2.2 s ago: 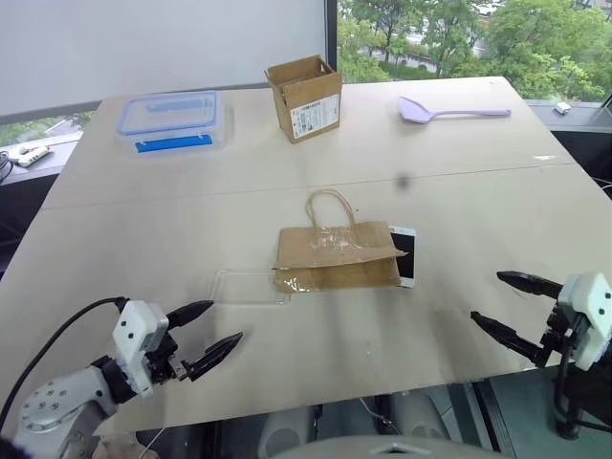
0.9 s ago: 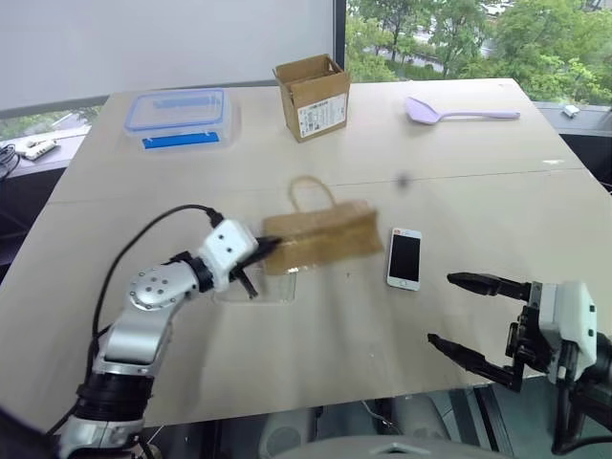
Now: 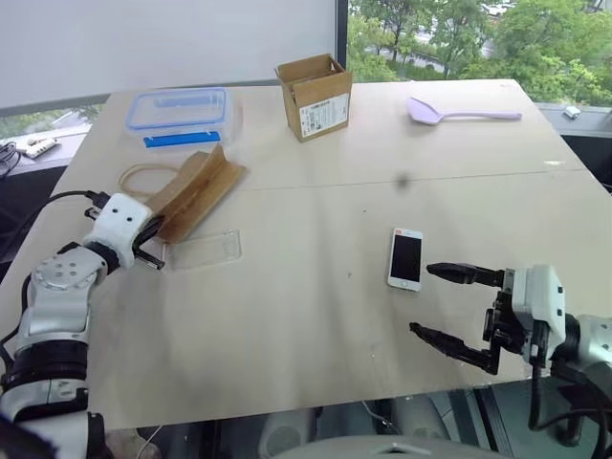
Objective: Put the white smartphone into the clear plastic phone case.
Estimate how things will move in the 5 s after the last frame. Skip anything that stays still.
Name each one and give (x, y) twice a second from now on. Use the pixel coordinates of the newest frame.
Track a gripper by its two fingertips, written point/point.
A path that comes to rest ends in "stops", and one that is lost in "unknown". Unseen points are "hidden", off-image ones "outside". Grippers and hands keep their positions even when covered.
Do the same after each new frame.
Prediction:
brown paper bag: (187, 195) (186, 199) (185, 200) (185, 201) (184, 203) (183, 205) (180, 206) (177, 208) (169, 212) (157, 217) (151, 221)
white smartphone: (405, 259) (405, 260) (404, 259) (404, 259) (404, 259) (405, 259) (404, 259) (401, 258) (396, 258) (384, 257) (376, 254)
clear plastic phone case: (202, 251) (201, 251) (201, 251) (238, 259) (284, 268) (322, 278) (322, 284) (319, 284) (314, 285) (305, 287) (301, 286)
left gripper: (164, 217)/(163, 222) (197, 211)/(222, 236) (210, 247)/(223, 268) (247, 263)/(255, 279) (295, 277)/(299, 286) (335, 289)/(336, 295) (320, 272)/(326, 300) (295, 251)/(309, 296) (285, 247)/(302, 290) stops
right gripper: (427, 268)/(409, 325) (425, 267)/(408, 324) (426, 274)/(410, 331) (428, 273)/(410, 329) (430, 270)/(410, 323) (430, 263)/(407, 313) (422, 250)/(391, 279) (419, 248)/(382, 258) (416, 250)/(386, 256) (403, 248)/(383, 256) (393, 247)/(370, 255)

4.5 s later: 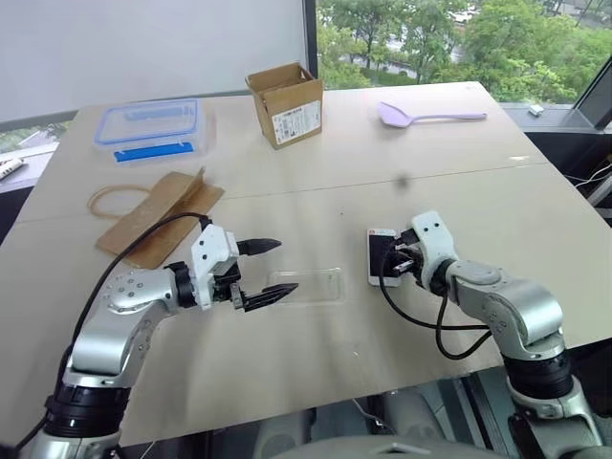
brown paper bag: (158, 217) (151, 221) (145, 225) (144, 225) (150, 217) (153, 213) (151, 214) (153, 213) (155, 212) (165, 209) (161, 211)
white smartphone: (384, 257) (376, 254) (368, 251) (359, 253) (336, 262) (318, 274) (314, 285) (317, 282) (324, 280) (337, 275) (344, 270)
clear plastic phone case: (305, 287) (301, 286) (297, 285) (298, 286) (306, 288) (310, 289) (309, 288) (312, 286) (318, 284) (332, 279) (339, 275)
left gripper: (282, 243)/(298, 285) (284, 246)/(300, 287) (285, 248)/(302, 289) (280, 251)/(297, 290) (262, 256)/(280, 293) (248, 261)/(267, 297) (244, 264)/(265, 299) (249, 262)/(269, 298) (260, 260)/(279, 296) (274, 256)/(295, 292) (281, 251)/(302, 285)
right gripper: (404, 248)/(384, 256) (394, 247)/(370, 255) (384, 247)/(357, 255) (371, 247)/(346, 260) (343, 248)/(332, 276) (323, 255)/(322, 292) (320, 266)/(319, 304) (321, 261)/(323, 307) (325, 258)/(332, 305) (336, 251)/(342, 297) (355, 228)/(357, 270)

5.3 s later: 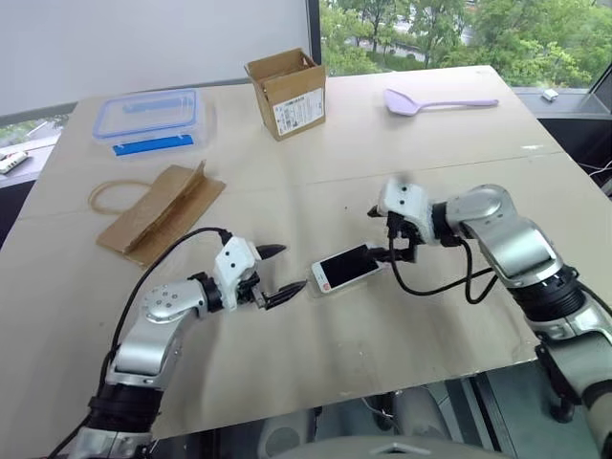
left gripper: (286, 247)/(307, 281) (291, 269)/(300, 284) (294, 282)/(295, 286) (292, 285)/(293, 288) (293, 288)/(294, 292) stops
right gripper: (368, 213)/(366, 252) (359, 231)/(359, 248) (343, 236)/(344, 240) (313, 252)/(313, 256) (317, 245)/(318, 249) (319, 245)/(320, 249) (370, 303)/(372, 308) (353, 300)/(355, 304) (350, 291)/(351, 295) (334, 271)/(336, 275) (333, 271)/(334, 274)

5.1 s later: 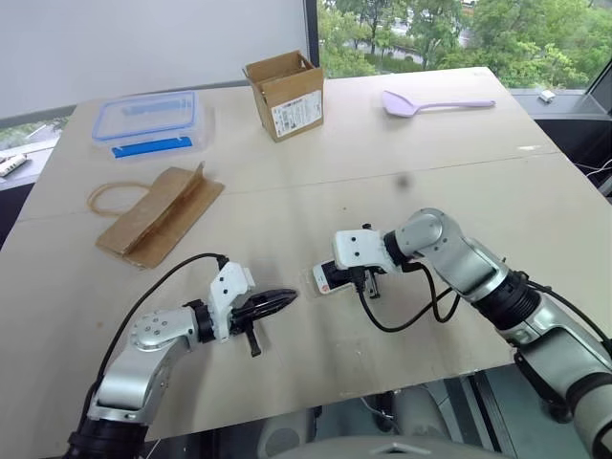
white smartphone: (348, 269) (350, 270) (350, 270) (349, 269) (348, 265) (346, 260) stops
clear plastic phone case: (341, 272) (343, 273) (343, 273) (342, 272) (342, 268) (339, 262) (336, 256) stops
left gripper: (296, 291)/(297, 295) (297, 292)/(298, 296) (301, 291)/(303, 295) (306, 289)/(307, 293) (303, 290)/(304, 294) (299, 277)/(301, 281) (295, 267)/(297, 271) (293, 270)/(295, 273) (291, 272)/(293, 276) (290, 276)/(292, 280) (287, 277)/(288, 281)
right gripper: (334, 272)/(335, 275) (330, 276)/(331, 280) (323, 279)/(325, 283) (337, 282)/(339, 286) (342, 288)/(344, 292) (337, 283)/(338, 286) (325, 273)/(327, 277) (321, 270)/(322, 274) (316, 267)/(317, 271) stops

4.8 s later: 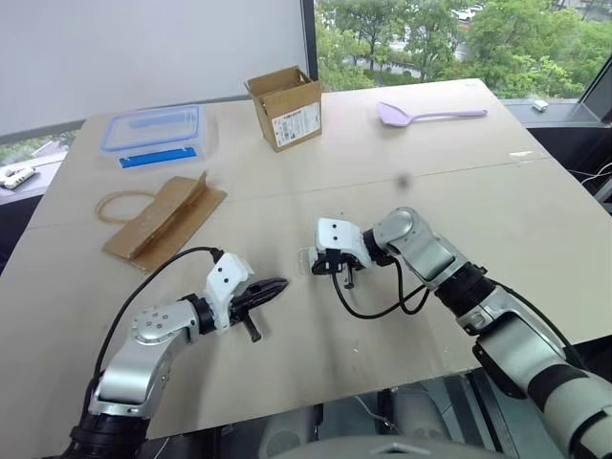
white smartphone: (343, 256) (345, 255) (345, 255) (341, 254) (332, 255) (329, 255) (331, 255) (336, 257) stops
left gripper: (287, 279)/(289, 283) (286, 274)/(288, 278) (289, 269)/(291, 273) (292, 266)/(294, 270) (294, 266)/(295, 270) (294, 266)/(295, 270) (297, 264)/(298, 268) (305, 260)/(306, 264) (322, 262)/(324, 266) (324, 263)/(326, 267) (324, 268)/(326, 272)
right gripper: (311, 268)/(313, 272) (320, 264)/(322, 268) (374, 244)/(376, 248) (382, 243)/(382, 247) (366, 251)/(367, 254) (363, 250)/(364, 253) (370, 249)/(370, 253) (385, 250)/(386, 254) (379, 246)/(380, 250) (363, 246)/(364, 250) (351, 250)/(352, 253)

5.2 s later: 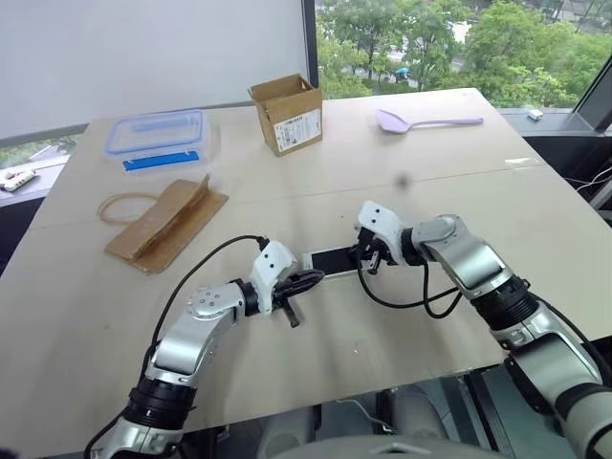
brown paper bag: (164, 224) (167, 226) (169, 227) (165, 222) (156, 217) (160, 214) (166, 211) (169, 210) (170, 210) (171, 214) (169, 219)
left gripper: (323, 272)/(325, 275) (327, 269)/(329, 273) (327, 269)/(329, 273) (323, 267)/(325, 270) (320, 256)/(322, 260) (311, 258)/(313, 262) (302, 260)/(304, 264) (302, 261)/(304, 265) (318, 262)/(320, 266) (326, 263)/(328, 266) (325, 265)/(327, 269)
right gripper: (348, 251)/(349, 255) (345, 254)/(346, 258) (344, 255)/(345, 259) (354, 252)/(355, 256) (380, 253)/(381, 257) (378, 252)/(379, 256) (372, 251)/(373, 255) (377, 247)/(378, 251) (372, 242)/(373, 246) (360, 247)/(361, 251) (356, 249)/(357, 253)

